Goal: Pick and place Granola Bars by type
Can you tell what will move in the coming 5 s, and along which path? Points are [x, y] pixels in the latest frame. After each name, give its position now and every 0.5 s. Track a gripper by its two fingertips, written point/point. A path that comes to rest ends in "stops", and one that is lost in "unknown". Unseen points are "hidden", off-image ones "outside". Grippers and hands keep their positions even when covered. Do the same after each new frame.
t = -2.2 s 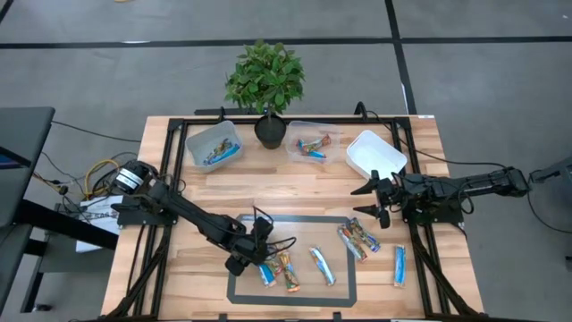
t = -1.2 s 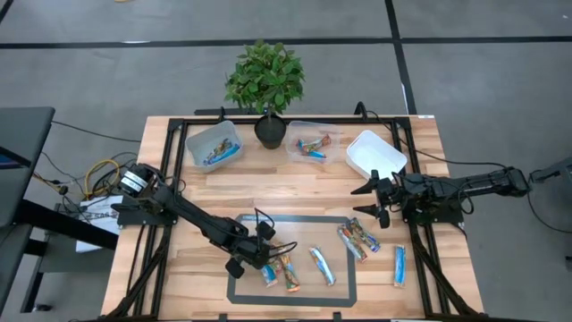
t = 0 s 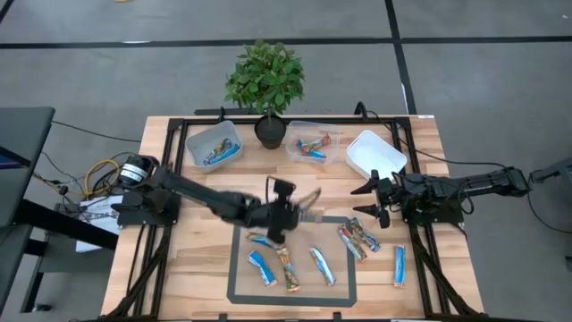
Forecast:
red and brown granola bar: [302, 216] [315, 166] [323, 142] stops
blue and brown granola bar: [265, 241] [265, 241] [265, 241] [265, 241] [265, 241] [265, 241] hidden hidden [265, 241] [266, 240] [280, 228]
robot's left gripper: [299, 208]/[299, 209] [309, 155]/[309, 156] [317, 136]/[317, 137] [311, 134]/[314, 143] [321, 158]/[321, 169] [310, 216]/[305, 225] [310, 240]/[303, 249] [286, 241]/[280, 251] [268, 231]/[263, 241] [270, 237]/[268, 240] [280, 228]/[280, 229]

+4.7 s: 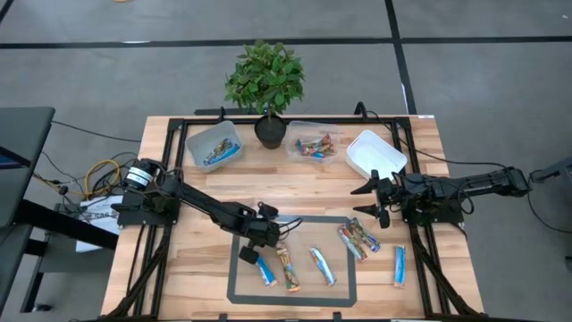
blue and brown granola bar: [267, 239] [288, 221] [305, 201] [322, 182] [322, 182] [322, 182] [333, 171] [359, 159] hidden hidden [371, 162]
robot's left gripper: [271, 238]/[271, 238] [287, 222]/[287, 222] [315, 192]/[315, 192] [324, 180]/[324, 180] [325, 181]/[325, 181] [325, 181]/[325, 181] [320, 173]/[323, 183] [314, 172]/[318, 186] [313, 173]/[317, 187] [311, 174]/[315, 188] [309, 188]/[310, 203]
robot's right gripper: [353, 208]/[351, 194] [353, 206]/[350, 192] [356, 183]/[354, 172] [344, 180]/[344, 168] [326, 182]/[327, 168] [322, 178]/[322, 174] [326, 172]/[327, 169] [362, 148]/[365, 147] [379, 146]/[382, 146] [379, 148]/[387, 146] [361, 157]/[374, 150]

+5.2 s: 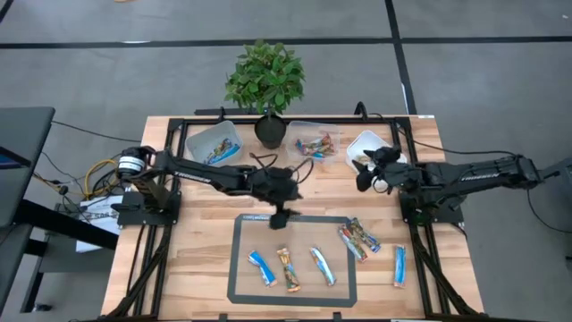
blue granola bar: [262, 268] [262, 268] [262, 268] [262, 268] [262, 269] [264, 267] [282, 234] [307, 189] [318, 178] stops
robot's left gripper: [304, 198]/[302, 212] [264, 227]/[258, 241] [257, 246]/[250, 257] [261, 257]/[254, 268] [263, 259]/[256, 270] [263, 262]/[259, 267] [277, 235]/[276, 237] [311, 184]/[312, 186] [317, 175]/[318, 178] [320, 176]/[321, 179] [320, 180]/[321, 183]
robot's right gripper: [353, 161]/[363, 152] [349, 168]/[358, 157] [347, 170]/[356, 159] [347, 174]/[354, 163] [347, 174]/[355, 163] [345, 176]/[353, 165] [345, 185]/[352, 173] [341, 182]/[347, 171] [330, 187]/[335, 174] [318, 183]/[324, 168] [315, 180]/[317, 174]

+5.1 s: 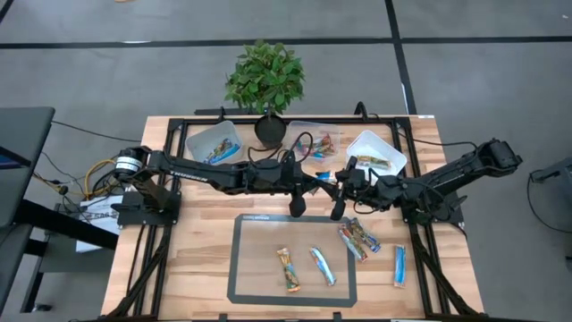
blue granola bar: [322, 178] [328, 172] [349, 155] hidden hidden [368, 153] stops
green and brown granola bar: [288, 270] [288, 270] [288, 270] [288, 270] [288, 270] [288, 270] [288, 270] [288, 270] [289, 270] [293, 261] [299, 246]
robot's left gripper: [320, 180]/[321, 183] [315, 178]/[318, 189] [304, 177]/[309, 193] [301, 179]/[305, 194] [301, 189]/[303, 205] [292, 212]/[288, 229] [290, 231]/[282, 246] [291, 246]/[279, 258] [290, 256]/[278, 265] [286, 258]/[283, 261] [291, 236]/[289, 240]
robot's right gripper: [315, 179]/[316, 175] [319, 173]/[320, 171] [345, 150]/[347, 149] [367, 146]/[370, 145] [371, 152]/[380, 149] [361, 161]/[374, 154] [338, 177]/[347, 167] stops

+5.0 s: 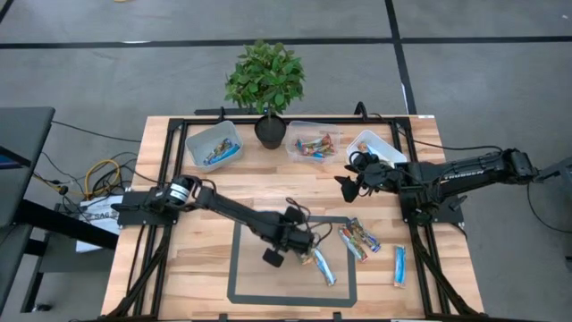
green and brown granola bar: [299, 246] [307, 192] [315, 160] [320, 162] [323, 164] [323, 164] [325, 165] [349, 161] [367, 158] [367, 154] hidden
robot's left gripper: [291, 236]/[289, 240] [297, 190]/[297, 195] [305, 162]/[307, 165] [313, 165]/[315, 168] [315, 168]/[317, 172] [314, 168]/[316, 173] [308, 166]/[313, 179] [303, 171]/[308, 186] [301, 175]/[306, 191] [305, 203]/[302, 221] [302, 229]/[295, 247]
robot's right gripper: [336, 177]/[345, 167] [335, 177]/[345, 167] [327, 174]/[335, 165] [323, 168]/[328, 157] [315, 167]/[321, 157] [319, 163]/[320, 160] [324, 164]/[325, 163] [359, 151]/[361, 151] [379, 153]/[381, 152] [373, 159]/[383, 155] [348, 166]/[358, 157]

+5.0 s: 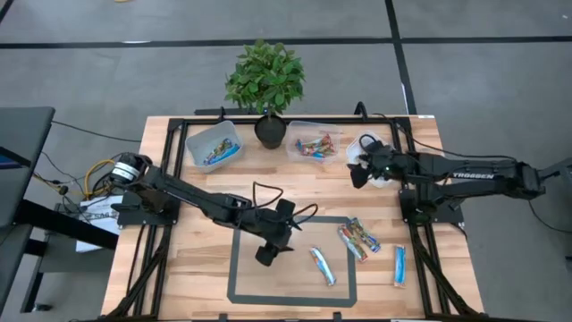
blue and white granola bar: [323, 266] [323, 266] [323, 266] [323, 265] [326, 256] [330, 233] hidden [338, 152] [348, 146] [352, 143] [357, 146]
robot's left gripper: [302, 229]/[295, 247] [319, 239]/[310, 255] [324, 252]/[312, 264] [323, 257]/[314, 266] [323, 256]/[322, 258] [311, 225]/[310, 227] [311, 178]/[311, 180] [324, 154]/[325, 156] [340, 151]/[341, 152] [340, 145]/[340, 147] [348, 149]/[349, 151]
robot's right gripper: [348, 166]/[358, 157] [342, 174]/[350, 164] [343, 177]/[350, 166] [343, 177]/[350, 166] [343, 177]/[350, 166] [345, 177]/[353, 168] [347, 173]/[355, 164] [342, 167]/[350, 161] [340, 157]/[346, 150] [341, 148]/[348, 141] [342, 144]/[347, 138]

